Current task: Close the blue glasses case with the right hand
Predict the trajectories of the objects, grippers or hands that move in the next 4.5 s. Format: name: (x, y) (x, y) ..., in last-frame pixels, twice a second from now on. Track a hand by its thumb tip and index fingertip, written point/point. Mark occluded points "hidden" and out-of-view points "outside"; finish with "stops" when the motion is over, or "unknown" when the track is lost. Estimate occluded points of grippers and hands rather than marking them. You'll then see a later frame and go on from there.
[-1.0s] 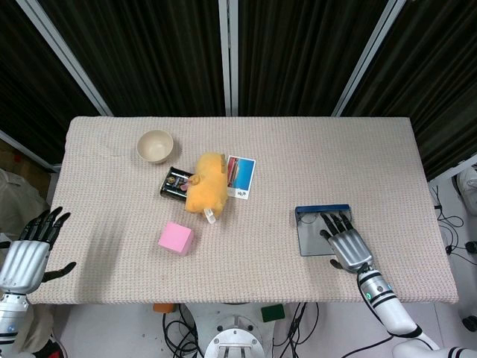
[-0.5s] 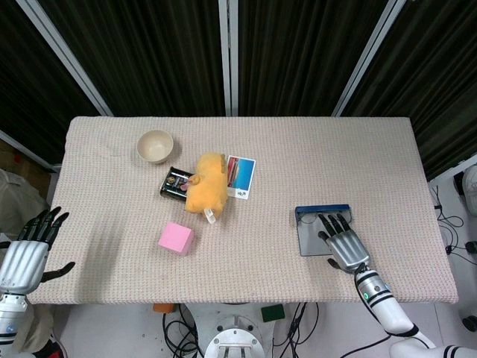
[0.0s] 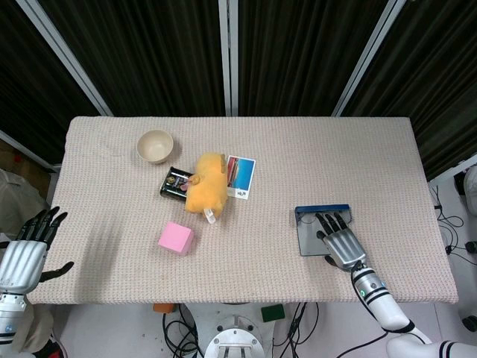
blue glasses case: (324, 229) (323, 226) (323, 221) (323, 222) (322, 223) (324, 231) (325, 229) (324, 214) stops
right robot hand: (325, 257)/(316, 213) (323, 251)/(315, 212) (324, 238)/(318, 201) (325, 241)/(318, 205) (324, 239)/(318, 205) (329, 241)/(323, 207) (332, 232)/(327, 194) (329, 211)/(325, 175) (327, 200)/(322, 163) (378, 228)/(381, 187)

